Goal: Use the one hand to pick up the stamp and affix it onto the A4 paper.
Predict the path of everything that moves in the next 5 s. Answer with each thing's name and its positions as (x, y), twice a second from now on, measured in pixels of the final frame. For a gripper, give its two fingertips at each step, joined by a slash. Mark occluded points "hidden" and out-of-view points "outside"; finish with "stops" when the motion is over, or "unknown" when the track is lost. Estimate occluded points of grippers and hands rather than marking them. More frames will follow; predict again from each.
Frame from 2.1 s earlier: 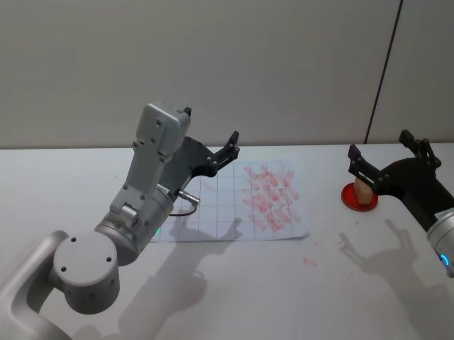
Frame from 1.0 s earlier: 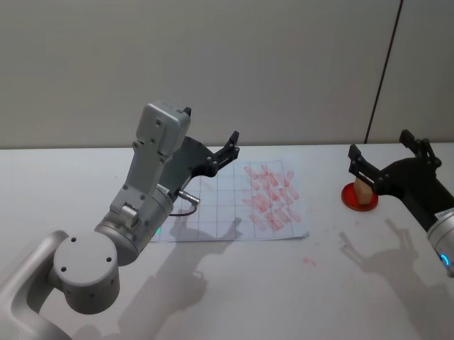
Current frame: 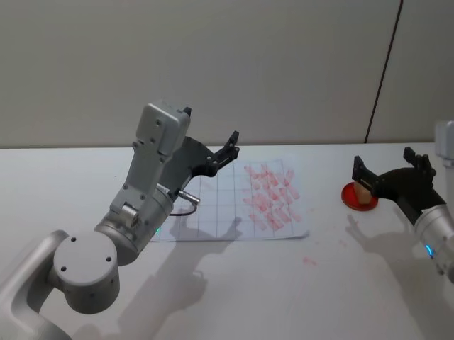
wooden stamp: (363, 190) (363, 190) (363, 190) (363, 190) (363, 190) (362, 193) (363, 191) (351, 187) (331, 185) (310, 183) (296, 189)
robot's right gripper: (357, 163)/(403, 154) (357, 175)/(401, 168) (357, 182)/(400, 175) (357, 183)/(386, 178) (360, 187)/(371, 185) (358, 192)/(367, 190) (359, 193)/(368, 191) (356, 160)/(366, 158) (335, 139)/(346, 136) (308, 168)/(318, 165) (287, 191)/(296, 188)

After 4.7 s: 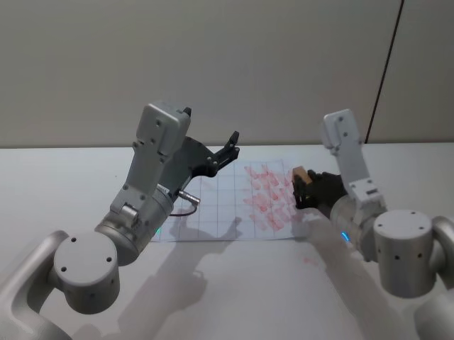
wooden stamp: (302, 182) (293, 193) (288, 200) (288, 203) (288, 202) (290, 177) (304, 155) (337, 155) (358, 171) (362, 186) (362, 187)
robot's right gripper: (298, 179)/(307, 176) (284, 196)/(293, 192) (284, 199)/(293, 196) (284, 207)/(293, 203) (284, 209)/(292, 206) (281, 187)/(290, 184) (293, 152)/(303, 149) (331, 155)/(342, 153) (356, 173)/(366, 171) (357, 182)/(369, 180) (343, 180)/(374, 175)

